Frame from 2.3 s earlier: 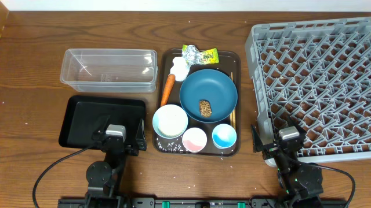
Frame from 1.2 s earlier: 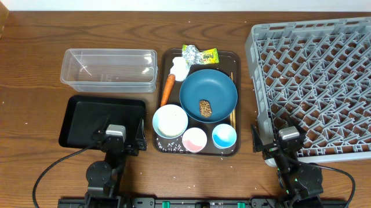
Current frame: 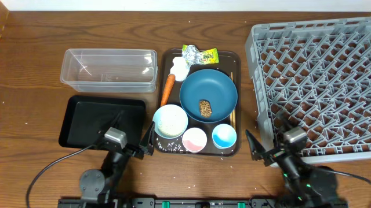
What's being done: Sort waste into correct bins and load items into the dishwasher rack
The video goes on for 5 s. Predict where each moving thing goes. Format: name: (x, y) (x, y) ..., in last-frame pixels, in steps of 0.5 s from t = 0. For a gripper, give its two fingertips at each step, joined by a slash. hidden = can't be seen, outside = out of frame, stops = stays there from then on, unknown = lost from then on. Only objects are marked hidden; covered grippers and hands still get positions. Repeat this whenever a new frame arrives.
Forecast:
pink cup: (194, 140) (194, 140) (194, 140) (194, 140) (194, 141) (191, 130) (195, 108) (212, 104) (219, 109) (222, 109) (256, 97)
robot's left gripper: (123, 111)/(152, 122) (126, 99)/(155, 104) (161, 117)/(185, 121) (175, 131)/(194, 141) (186, 134)/(190, 136) (185, 132)/(186, 132) (181, 96)/(182, 96) (204, 99)/(204, 99) (212, 103)/(212, 103) (213, 105)/(213, 105) (206, 96)/(217, 107)
robot's right gripper: (248, 130)/(278, 116) (245, 102)/(275, 92) (237, 102)/(265, 100) (272, 101)/(301, 113) (272, 100)/(301, 113) (272, 100)/(301, 112) (258, 95)/(281, 100) (225, 109)/(234, 96) (214, 128)/(218, 106) (221, 127)/(223, 109) (247, 103)/(260, 98)

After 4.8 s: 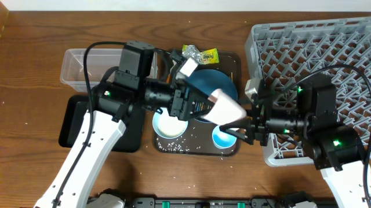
pink cup: (224, 109) (306, 85) (345, 98) (350, 108) (355, 118) (352, 122) (349, 124) (349, 124) (349, 124) hidden hidden
light blue cup: (224, 136) (224, 136) (224, 136) (224, 136) (224, 136) (224, 136) (224, 136) (223, 136) (214, 127) (190, 94) (192, 93)
robot's left gripper: (207, 96)/(217, 107) (207, 96)/(218, 107) (207, 97)/(218, 108) (207, 97)/(218, 108) (207, 97)/(218, 108) (207, 94)/(218, 106) (191, 111)/(214, 122) (203, 124)/(218, 132) (208, 133)/(209, 134) (178, 90)/(179, 90) (181, 89)/(181, 89)
robot's right gripper: (223, 123)/(229, 108) (301, 92)/(316, 99) (334, 100)/(341, 114) (347, 104)/(346, 119) (351, 111)/(347, 129) (349, 92)/(346, 109) (314, 88)/(329, 100) (315, 91)/(330, 107) (315, 92)/(331, 108) (308, 92)/(326, 105) (274, 95)/(286, 89)

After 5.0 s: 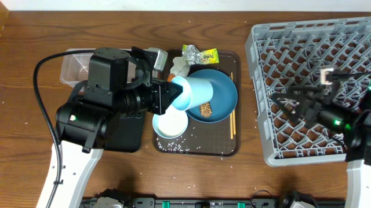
light blue cup: (192, 93) (204, 101) (220, 111) (228, 111) (269, 93) (315, 85) hidden hidden hidden (369, 122) (369, 122)
robot's left gripper: (181, 89)/(181, 89) (194, 94)/(194, 94) (218, 106)/(218, 106) (219, 104)/(226, 110) (201, 91)/(223, 104) (185, 90)/(211, 102) (184, 92)/(210, 103) (185, 96)/(211, 107) (188, 103)/(214, 116) (186, 102)/(212, 116) (149, 104)/(180, 110)
robot's right gripper: (274, 95)/(286, 89) (243, 118)/(246, 91) (228, 130)/(227, 102) (227, 128)/(226, 108) (266, 95)/(275, 87) (303, 91)/(317, 94) (363, 108)/outside outside outside outside (311, 68)/(322, 80)

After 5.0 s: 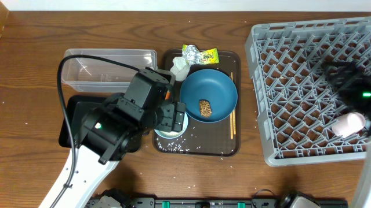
dark blue plate: (208, 95) (208, 95) (208, 95) (208, 95) (208, 95) (208, 95) (208, 95) (205, 94) (199, 93) (173, 94) (106, 101)
brown food scrap: (205, 108) (205, 108) (205, 108) (205, 108) (205, 108) (205, 108) (205, 108) (202, 107) (196, 106) (192, 106) hidden
robot's left gripper: (151, 104)/(182, 111) (150, 91)/(180, 96) (142, 107)/(171, 109) (162, 112)/(186, 115) (171, 99)/(192, 105) (172, 98)/(191, 103) (178, 94)/(189, 97) (184, 95)/(185, 95) (188, 86)/(189, 86) (126, 95)/(126, 95) (77, 103)/(77, 103)
robot's right gripper: (319, 66)/(329, 79) (255, 91)/(275, 93) (250, 97)/(272, 97) (250, 97)/(273, 97) (250, 98)/(273, 97) (250, 98)/(273, 98) stops

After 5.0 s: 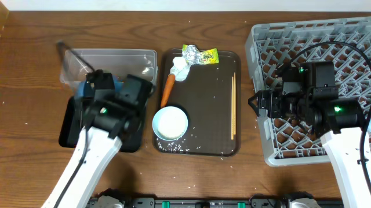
dark blue plate: (101, 101) (94, 104) (93, 105) (95, 105) (96, 104) (124, 102) (207, 102) (247, 88) (317, 42) (345, 39) (362, 47)
robot's left gripper: (76, 102)/(77, 102) (74, 97)/(74, 97) (79, 97)/(80, 97) (82, 94)/(82, 94) (81, 93)/(82, 94) (103, 90)/(104, 90) (176, 88)/(177, 89) (180, 86)/(201, 94) (175, 88)/(199, 96) (176, 90)/(200, 98) (175, 94)/(198, 102)
robot's right gripper: (250, 101)/(273, 101) (250, 101)/(273, 100) (250, 100)/(273, 100) (250, 100)/(273, 100) (250, 100)/(273, 100) (248, 96)/(270, 96) (226, 98)/(240, 91) (251, 87)/(251, 87) (352, 54)/(352, 54) outside outside

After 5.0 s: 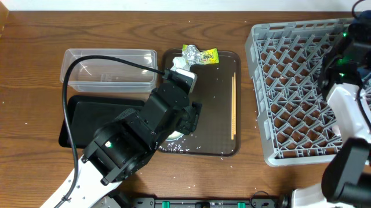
dark blue plate: (362, 47) (358, 55) (343, 58) (330, 63) (324, 64) (318, 65) stops
robot's left gripper: (175, 94)/(198, 102) (175, 95)/(198, 104) (173, 97)/(197, 107) (169, 96)/(202, 109) (169, 98)/(202, 112) (169, 99)/(201, 112) (166, 102)/(199, 116) (161, 103)/(194, 116) (171, 69)/(202, 80) (177, 44)/(201, 57) (185, 47)/(203, 58)
robot's right gripper: outside outside (339, 52)/outside (328, 33)/(366, 32) (294, 50)/(328, 49) (238, 81)/(259, 81) (230, 89)/(245, 90) (220, 100)/(235, 101) (232, 91)/(251, 92) (254, 100)/(277, 104) (255, 100)/(278, 104)

